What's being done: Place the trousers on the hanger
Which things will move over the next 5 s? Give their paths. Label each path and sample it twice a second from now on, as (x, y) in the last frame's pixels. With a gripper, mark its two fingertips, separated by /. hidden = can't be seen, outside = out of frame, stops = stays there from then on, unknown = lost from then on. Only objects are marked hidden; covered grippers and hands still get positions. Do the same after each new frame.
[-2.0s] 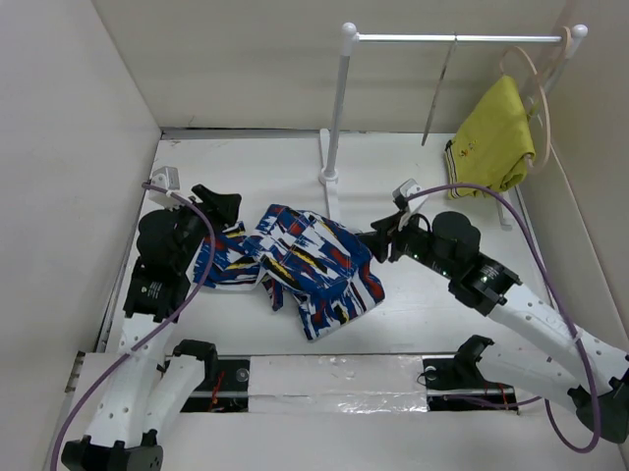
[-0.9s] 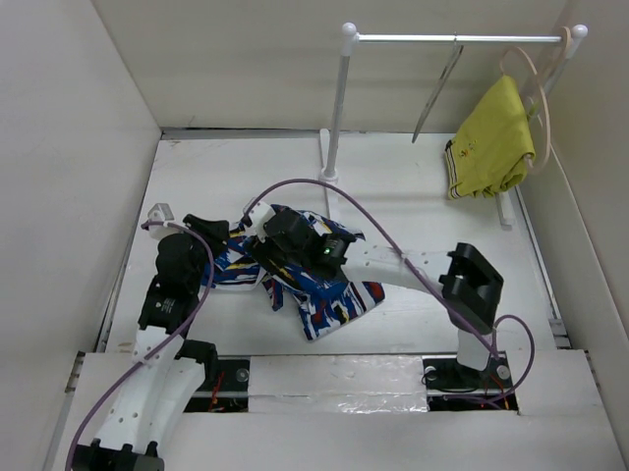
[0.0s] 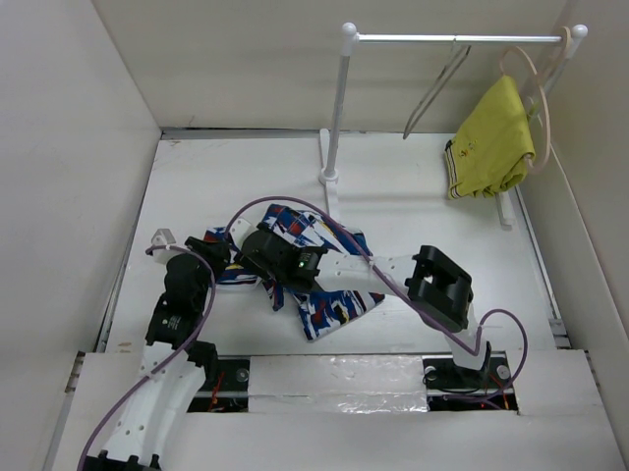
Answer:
blue patterned trousers: (300, 267) (302, 265) (337, 259) (358, 281) (371, 291) (371, 291) (371, 291) (371, 290) (369, 287) (365, 274) (369, 254)
robot's left gripper: (218, 252)/(226, 243) (227, 256)/(240, 243) (249, 254)/(262, 245) (247, 252)/(261, 244) (230, 259)/(246, 246) (214, 278)/(227, 261) (222, 293)/(235, 277) (226, 252)/(227, 250) (212, 205)/(213, 203) (202, 182)/(203, 180) (205, 178)/(208, 174)
robot's right gripper: (259, 258)/(270, 243) (278, 247)/(278, 247) (425, 226)/(425, 226) (468, 260)/(468, 260) (497, 236)/(519, 247) (389, 269)/(400, 265) (377, 285)/(393, 279) (378, 290)/(395, 285) (398, 284)/(398, 284) (428, 214)/(428, 214) (415, 172)/(428, 173)

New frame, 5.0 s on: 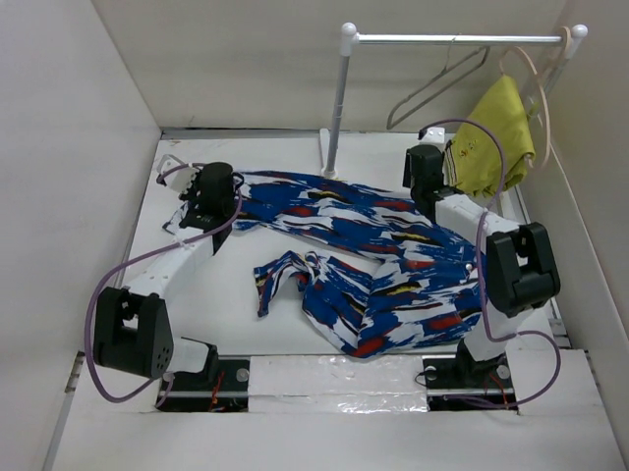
robot's left gripper: (205, 178)/(208, 174) (210, 196)/(213, 191) (211, 217)/(217, 209) (210, 229)/(218, 223) (207, 225)/(210, 223) (182, 171)/(184, 169) (156, 188)/(172, 175) (246, 245)/(252, 241) (246, 273)/(259, 264) (257, 269)/(261, 268) (242, 218)/(244, 217)
robot's right gripper: (415, 172)/(428, 173) (374, 219)/(374, 219) (366, 235)/(366, 235) (368, 231)/(368, 231) (369, 229)/(370, 229) (367, 231)/(368, 231) (363, 237)/(363, 237) (357, 243)/(357, 243) (354, 246)/(354, 246) (354, 243)/(354, 243) (361, 233)/(361, 233)

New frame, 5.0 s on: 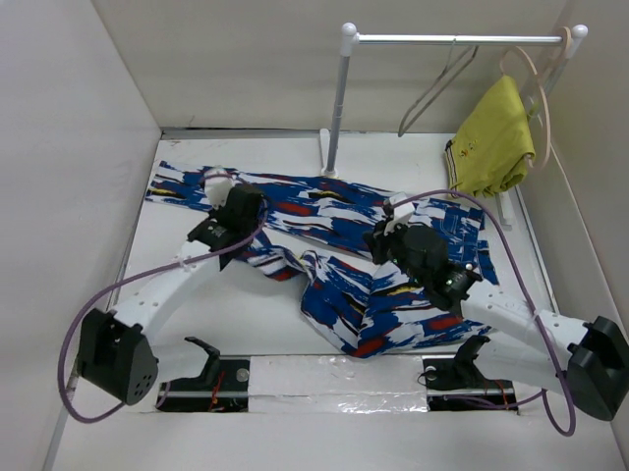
blue patterned trousers: (362, 250) (341, 253) (332, 257) (329, 257) (328, 257) (328, 257) (328, 256) (328, 250) (328, 245) stops
robot's left gripper: (242, 218)/(244, 217) (154, 202)/(157, 200) (126, 223)/(128, 221) (114, 228)/(120, 220) (249, 197)/(259, 192) (273, 263)/(287, 260) (286, 261)/(288, 261) (275, 240)/(278, 239) (272, 238)/(274, 237) (281, 247)/(284, 246) (292, 241)/(295, 241)
robot's right gripper: (361, 233)/(361, 233) (367, 230)/(367, 230) (369, 229)/(369, 229) (391, 223)/(391, 223) (436, 223)/(444, 226) (458, 244)/(469, 251) (457, 248)/(465, 254) (456, 241)/(456, 241) (457, 221)/(457, 221) (476, 227)/(486, 236) (486, 272)/(498, 291)

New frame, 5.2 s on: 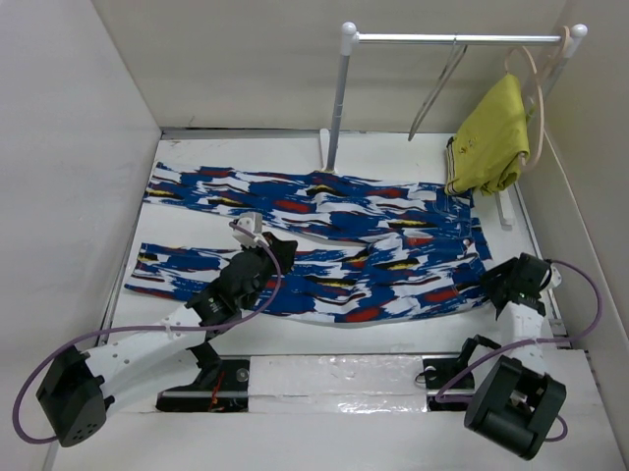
robot's left gripper: (293, 241)/(296, 241) (291, 242)/(295, 242) (286, 244)/(291, 243) (284, 246)/(291, 245) (242, 255)/(252, 249) (199, 261)/(205, 250) (203, 245)/(205, 243) (191, 250)/(200, 236) (195, 259)/(200, 252) (195, 237)/(197, 235) (191, 228)/(202, 217)
robot's right gripper: (482, 277)/(493, 295) (492, 272)/(503, 290) (478, 289)/(486, 308) (485, 289)/(485, 289) (486, 273)/(486, 273) (446, 253)/(446, 253) (441, 246)/(441, 246) (449, 246)/(449, 246) stops

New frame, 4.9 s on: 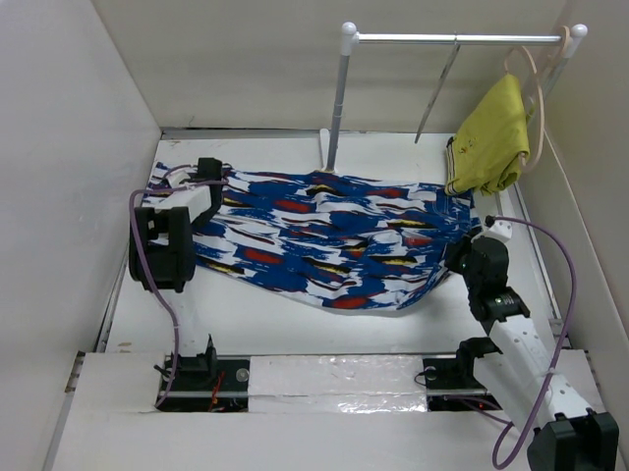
blue patterned trousers: (322, 234) (322, 234) (322, 234) (324, 234) (332, 238) (340, 251) (339, 245) (340, 239) (341, 234) (340, 229) (339, 227)
robot's left gripper: (194, 227)/(203, 217) (149, 242)/(157, 228) (156, 257)/(164, 244) (160, 247)/(161, 245) (139, 213)/(140, 211) (148, 213)/(149, 210) (149, 189)/(151, 187) (160, 178)/(162, 176) (163, 168)/(164, 166) (165, 148)/(166, 146) (166, 163)/(168, 162)
robot's right gripper: (449, 245)/(449, 245) (448, 244)/(448, 244) (448, 244)/(448, 244) (464, 254)/(464, 254) (515, 256)/(515, 256) (487, 262)/(487, 262) (492, 242)/(492, 242) (493, 240)/(493, 240) (490, 231)/(490, 231) (490, 225)/(490, 225) (489, 224)/(489, 224)

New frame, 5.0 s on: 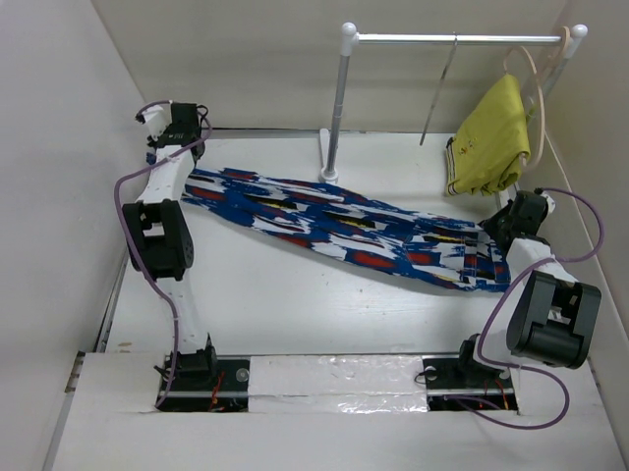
blue patterned trousers: (339, 227) (338, 228) (340, 225) (344, 225) (344, 225) (344, 225) (344, 225) (345, 225) (346, 227) (347, 245) (347, 255)
robot's left gripper: (166, 163)/(168, 162) (162, 170)/(163, 168) (176, 162)/(178, 160) (168, 167)/(184, 156) (154, 199)/(170, 185) (173, 208)/(187, 191) (182, 200)/(185, 196) (184, 196)/(186, 194) (178, 202)/(179, 200) (160, 234)/(161, 232) (150, 246)/(162, 229)
robot's right gripper: (489, 224)/(489, 224) (488, 223)/(488, 223) (486, 223)/(486, 223) (488, 208)/(497, 216) (484, 203)/(502, 220) (481, 230)/(483, 232) (469, 249)/(484, 261) (478, 264)/(492, 281) (478, 267)/(478, 267) (495, 266)/(495, 266) (497, 280)/(497, 280)

